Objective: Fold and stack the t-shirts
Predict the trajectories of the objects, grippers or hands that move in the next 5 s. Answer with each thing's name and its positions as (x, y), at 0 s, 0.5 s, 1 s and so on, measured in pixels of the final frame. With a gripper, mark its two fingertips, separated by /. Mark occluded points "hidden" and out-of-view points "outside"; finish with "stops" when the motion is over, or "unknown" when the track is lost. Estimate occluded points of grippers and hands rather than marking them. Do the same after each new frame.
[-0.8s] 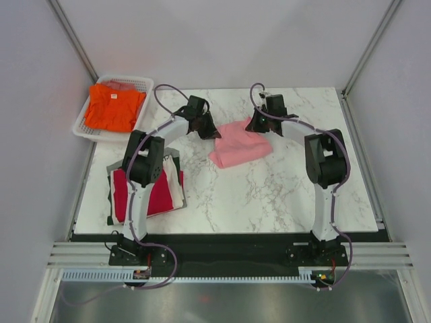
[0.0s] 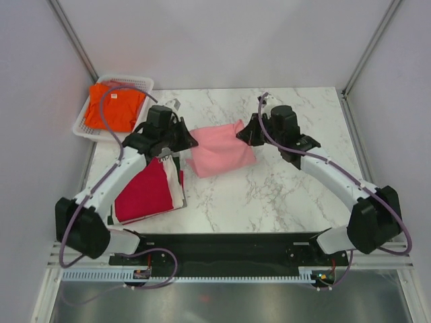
pink folded t-shirt: (221, 149) (173, 172) (143, 197) (143, 198) (143, 198) (142, 197) (141, 195) (140, 190) stops
robot's left gripper: (196, 143)/(196, 143) (146, 162)/(146, 162) (112, 186)/(112, 186) (107, 186)/(107, 186) (110, 187)/(110, 187) (115, 188)/(115, 188) (114, 183)/(114, 183) (115, 175)/(115, 175) (105, 174)/(121, 156) (119, 170)/(134, 155) (133, 177)/(147, 163)
robot's right gripper: (238, 135)/(238, 135) (191, 164)/(191, 164) (163, 189)/(163, 189) (154, 190)/(154, 190) (154, 190)/(154, 190) (154, 191)/(154, 191) (156, 183)/(156, 183) (153, 170)/(153, 170) (155, 169)/(169, 164) (153, 163)/(165, 159) (157, 165)/(157, 165)

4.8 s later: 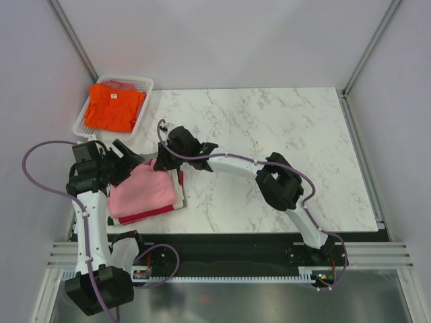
robot's left gripper: (129, 173)/(143, 159) (137, 183)/(151, 169) (121, 170)/(137, 154) (114, 174)/(131, 157) (104, 165)/(122, 147) (105, 168)/(123, 150) (87, 147)/(107, 128) (91, 153)/(111, 134) (105, 146)/(124, 129) (176, 158)/(196, 152) (189, 174)/(207, 175)
robot's right gripper: (155, 167)/(158, 167) (153, 161)/(165, 157) (154, 157)/(165, 152) (145, 182)/(145, 181) (138, 203)/(138, 203) (140, 209)/(140, 209) (119, 204)/(120, 204) (125, 207)/(125, 208) (165, 158)/(167, 158) (268, 147)/(274, 149) (275, 165)/(294, 171)

